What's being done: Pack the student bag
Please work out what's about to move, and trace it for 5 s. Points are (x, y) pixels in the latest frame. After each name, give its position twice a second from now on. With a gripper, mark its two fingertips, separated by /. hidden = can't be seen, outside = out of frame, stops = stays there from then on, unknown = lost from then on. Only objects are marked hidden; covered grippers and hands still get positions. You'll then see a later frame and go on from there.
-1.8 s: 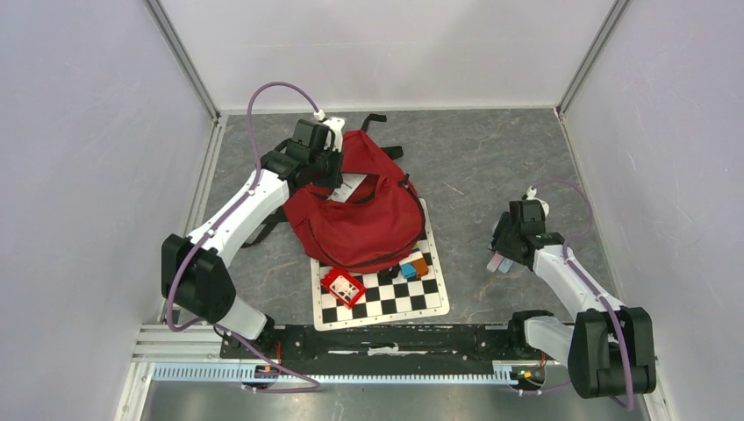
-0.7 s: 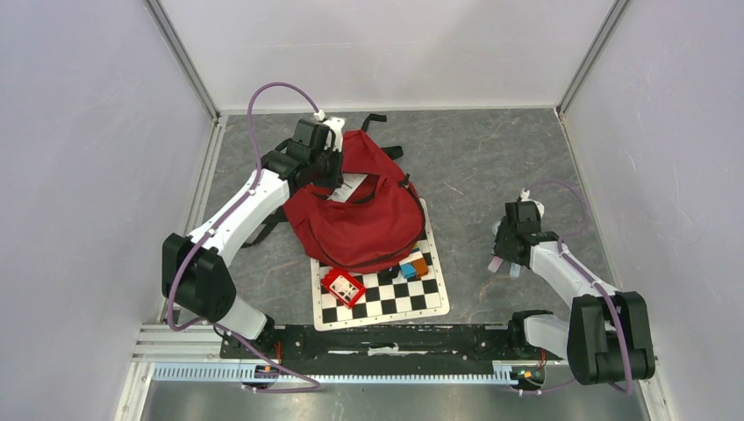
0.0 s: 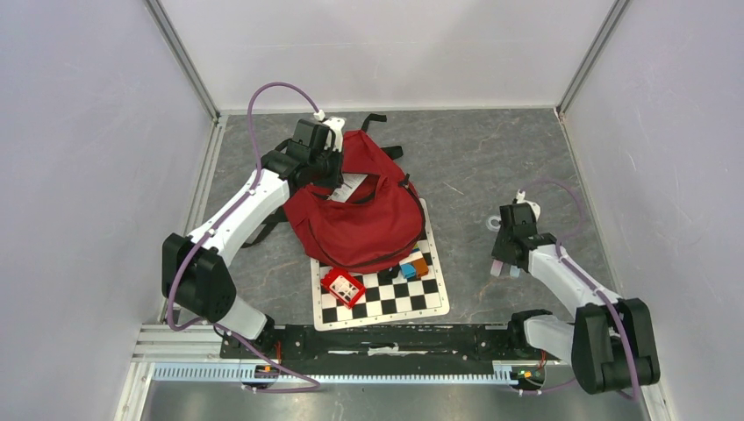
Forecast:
pink highlighter: (499, 261) (439, 237) (384, 214) (358, 196) (355, 186) stops
robot's right gripper: (498, 254)/(503, 256) (462, 229)/(468, 230) (376, 217)/(381, 216) (355, 191)/(360, 191) (348, 170)/(352, 171) (346, 172)/(352, 174) (352, 174)/(366, 179) (373, 178)/(393, 179) (444, 204)/(469, 203) (490, 242)/(517, 251) (499, 258)/(524, 269)

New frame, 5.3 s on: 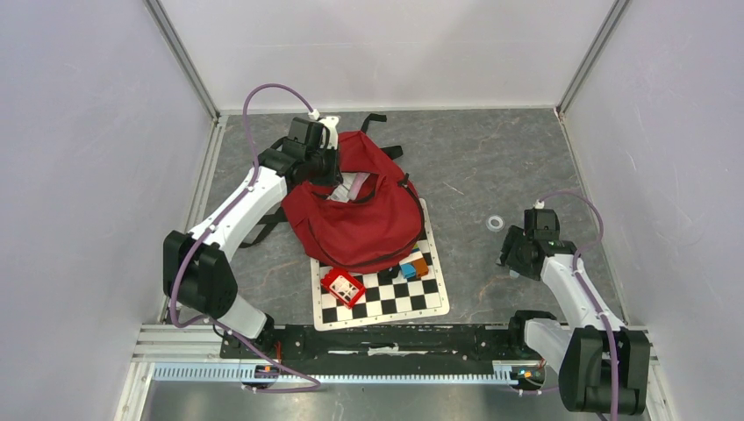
light blue highlighter: (516, 262) (515, 261) hidden (508, 238) (447, 218) (390, 212) (359, 200) (353, 187) hidden hidden hidden
robot's right gripper: (500, 263)/(521, 272) (498, 265)/(514, 271) (505, 266)/(512, 268) (501, 254)/(508, 256) (447, 237)/(453, 236) (382, 228)/(386, 226) (359, 212)/(364, 212) (351, 183)/(356, 185) (349, 181)/(354, 184) (349, 182)/(360, 188) (363, 174)/(379, 179)

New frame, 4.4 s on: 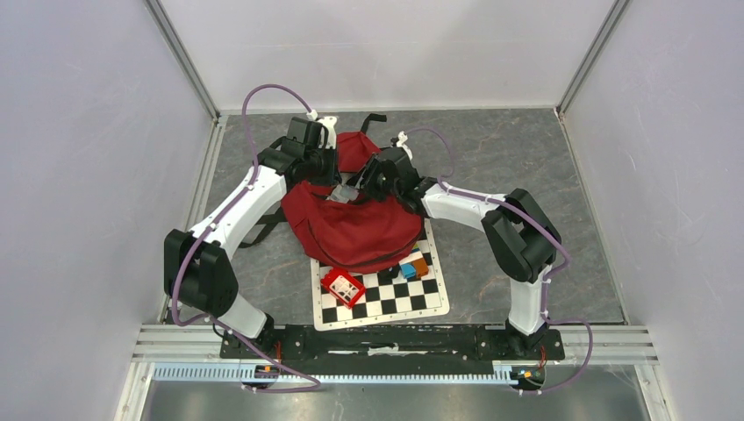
clear tape roll: hidden hidden hidden hidden hidden (495, 222) (495, 222) (495, 222) (491, 219) (459, 210) (393, 196)
robot's right gripper: (349, 182)/(360, 188) (358, 178)/(372, 183) (435, 190)/(455, 195) (492, 214)/(512, 221) (495, 227)/(513, 232) (496, 223)/(512, 227) (498, 218)/(512, 222) (503, 221)/(510, 223) (505, 222)/(507, 223) (465, 204)/(466, 204) (382, 182)/(384, 181)

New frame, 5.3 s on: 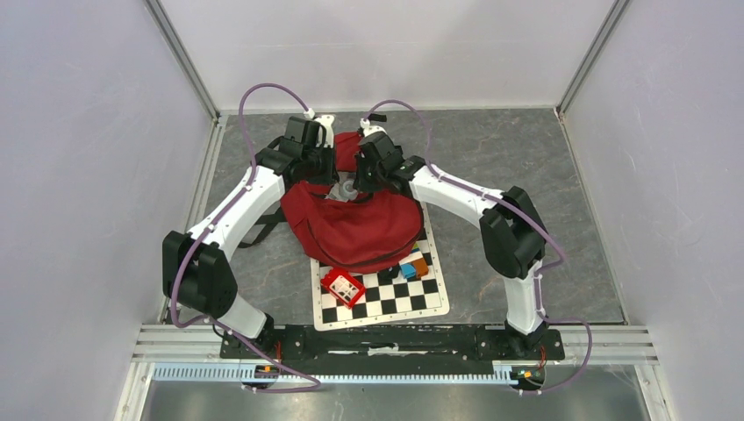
robot's left gripper: (338, 179)/(338, 179) (337, 178)/(337, 178) (337, 178)/(337, 178) (347, 190)/(347, 190) (327, 195)/(352, 195) (300, 211)/(320, 199) (298, 202)/(309, 189) (308, 212)/(314, 205) (314, 207)/(315, 207) (322, 197)/(322, 197) (353, 199)/(353, 199)
robot's right gripper: (357, 185)/(359, 184) (341, 185)/(348, 185) (348, 190)/(364, 187) (375, 183)/(398, 176) (391, 196)/(413, 187) (389, 201)/(411, 192) (347, 166)/(364, 158) (352, 194)/(357, 192) stops

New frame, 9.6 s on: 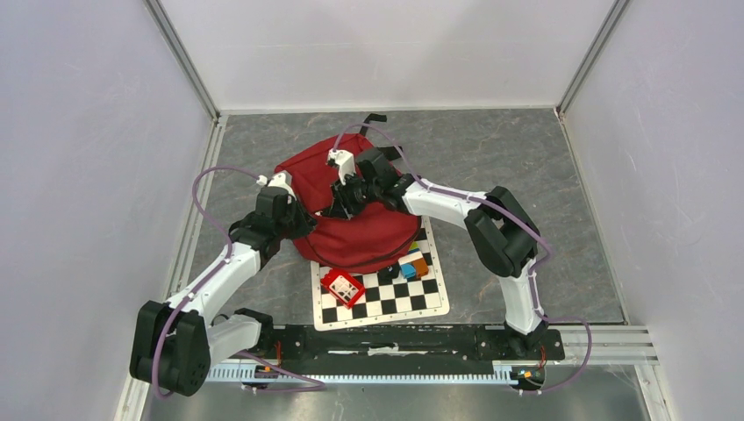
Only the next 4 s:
robot's left gripper: (314, 221)/(314, 221) (314, 222)/(314, 222) (313, 222)/(313, 222) (311, 220)/(311, 220) (309, 222)/(309, 222) (307, 223)/(307, 223) (306, 223)/(306, 223) (285, 219)/(312, 206) (258, 198)/(287, 184)
robot's right gripper: (331, 215)/(335, 210) (327, 219)/(333, 211) (324, 213)/(324, 213) (335, 204)/(335, 204) (359, 196)/(359, 196) (379, 180)/(379, 180) (388, 178)/(388, 178) (395, 168)/(424, 154) (474, 171)/(512, 166)

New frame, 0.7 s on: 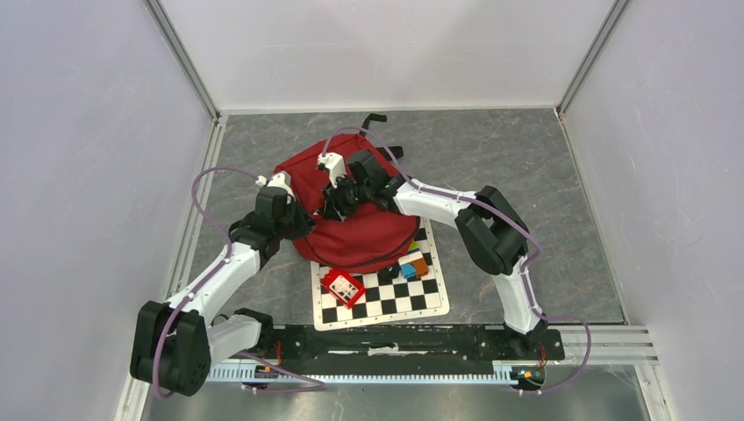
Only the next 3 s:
robot's left gripper: (313, 222)/(313, 222) (312, 222)/(312, 222) (310, 222)/(310, 222) (308, 223)/(308, 223) (306, 223)/(306, 223) (289, 229)/(315, 218) (272, 212)/(300, 199)
robot's right gripper: (324, 217)/(329, 211) (328, 212)/(328, 212) (348, 200)/(348, 200) (368, 190)/(368, 190) (389, 178)/(389, 178) (381, 179)/(403, 165) (438, 167)/(471, 158)

